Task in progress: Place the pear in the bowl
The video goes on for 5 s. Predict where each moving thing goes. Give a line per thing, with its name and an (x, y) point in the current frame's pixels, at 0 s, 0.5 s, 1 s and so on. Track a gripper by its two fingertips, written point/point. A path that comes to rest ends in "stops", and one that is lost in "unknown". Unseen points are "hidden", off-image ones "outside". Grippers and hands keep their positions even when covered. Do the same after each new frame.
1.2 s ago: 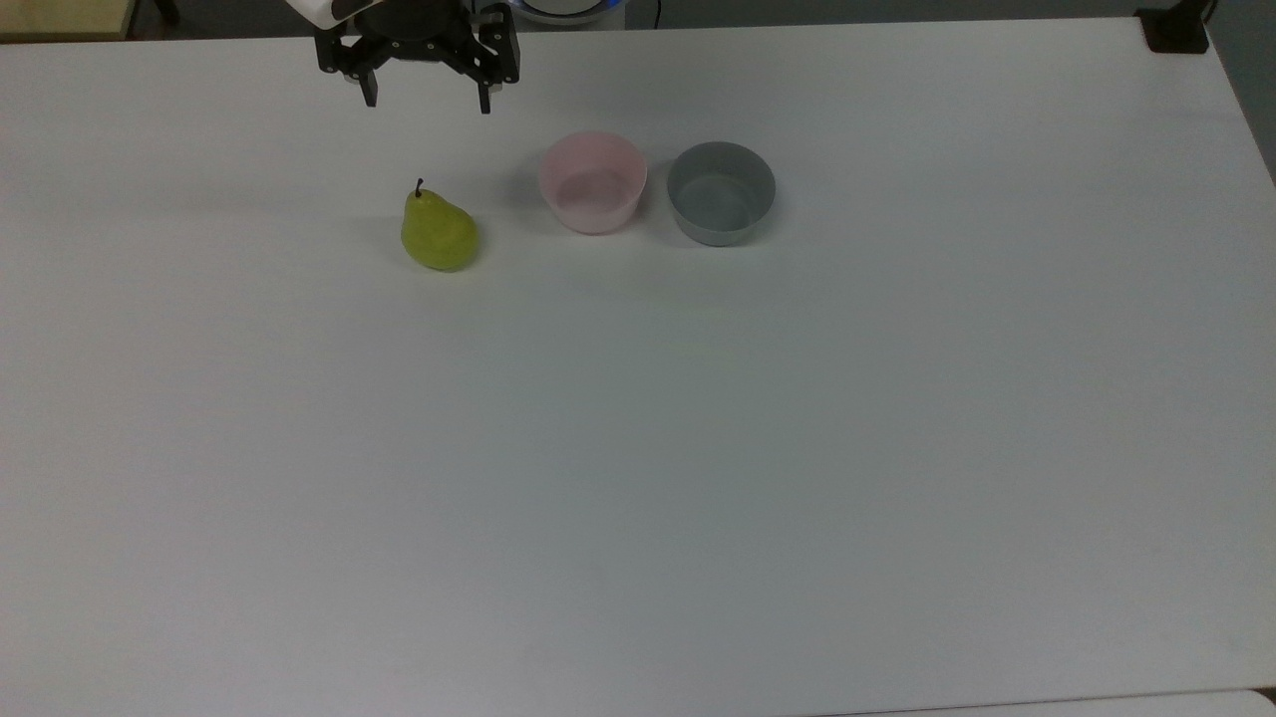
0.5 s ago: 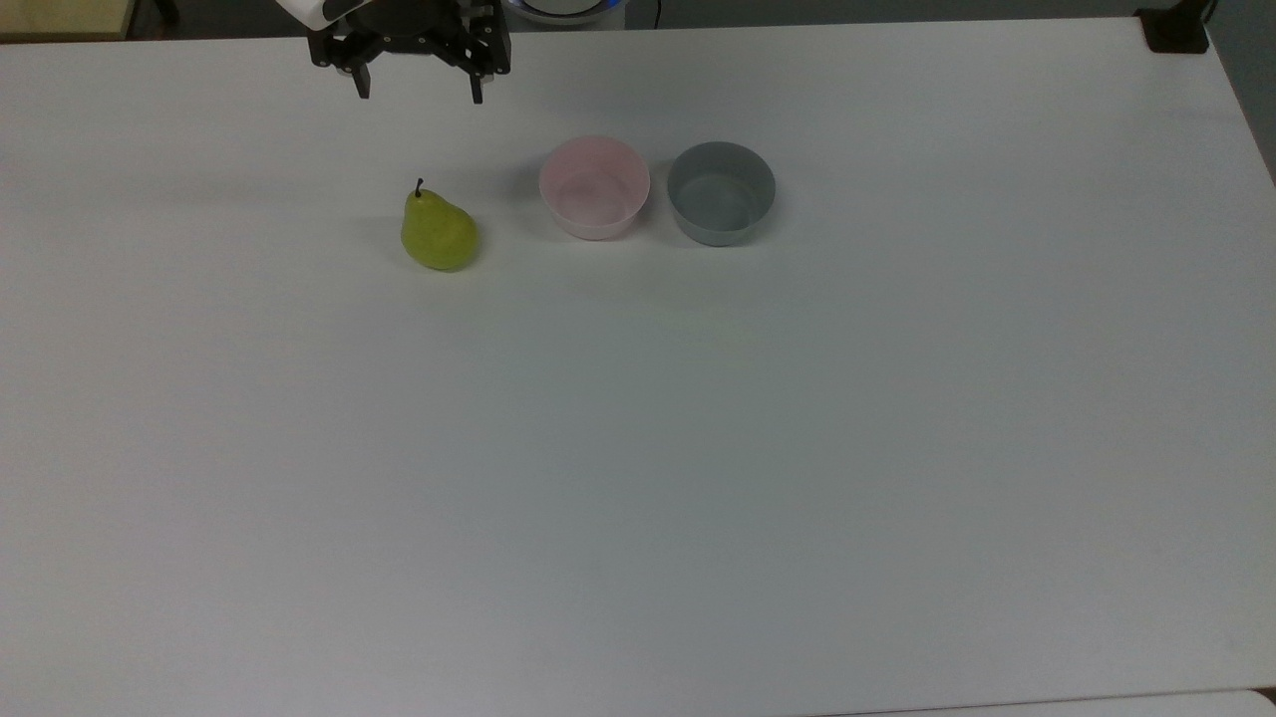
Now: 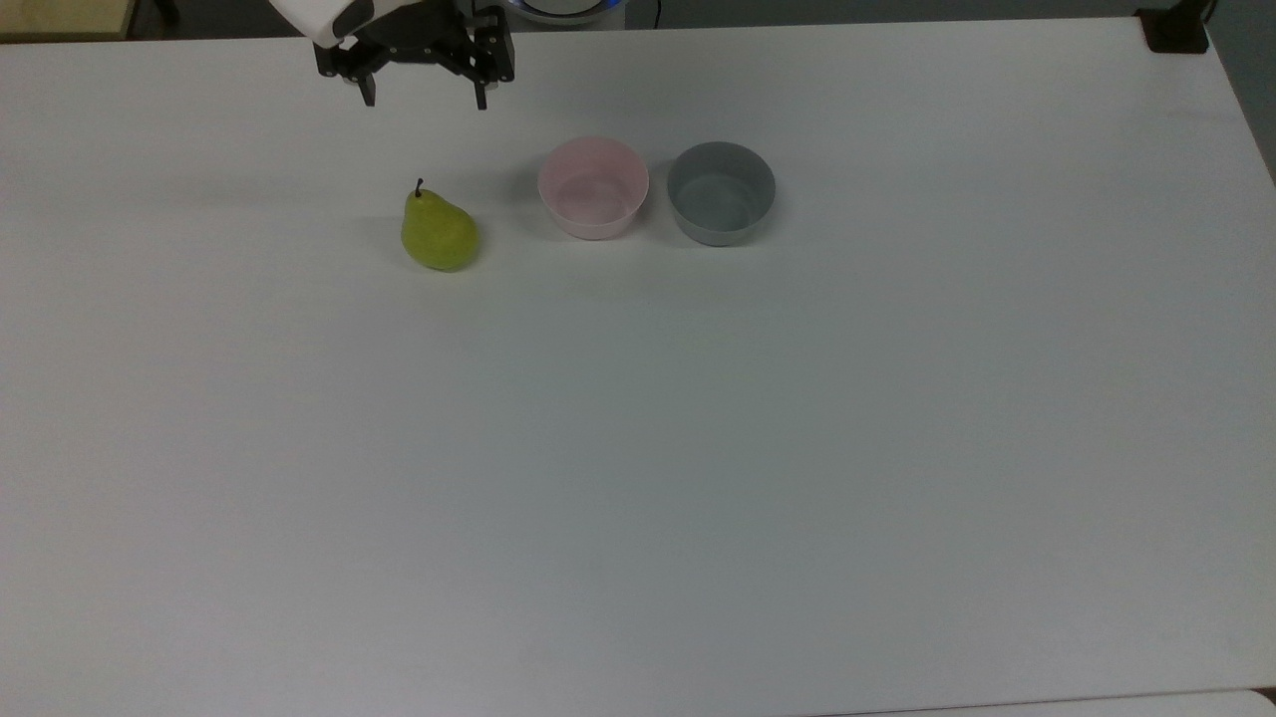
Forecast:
green pear: (439, 229) (439, 229) (439, 229) (439, 229) (438, 227) (415, 169) (534, 136) (577, 149) (588, 184) stops
black robot gripper: (371, 106)/(482, 110) (388, 158)/(494, 156) (396, 193)/(493, 191) (399, 214)/(483, 211) (400, 232)/(472, 227) (378, 181)/(457, 173) (496, 152)/(574, 132) (543, 165)/(617, 141) (559, 196)/(629, 171) (553, 199)/(644, 170) (538, 174)/(635, 150)

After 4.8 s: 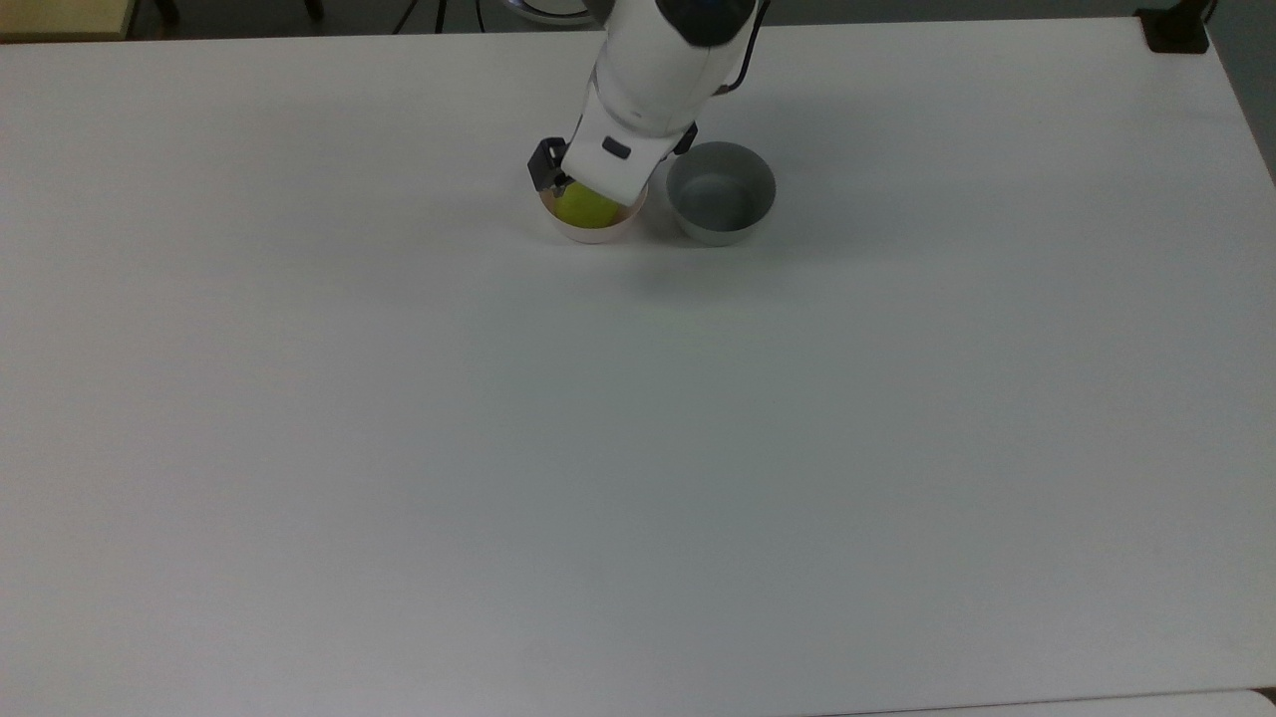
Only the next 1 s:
black robot gripper: (554, 195)/(648, 165) (497, 135)/(601, 123) (337, 104)/(451, 112)

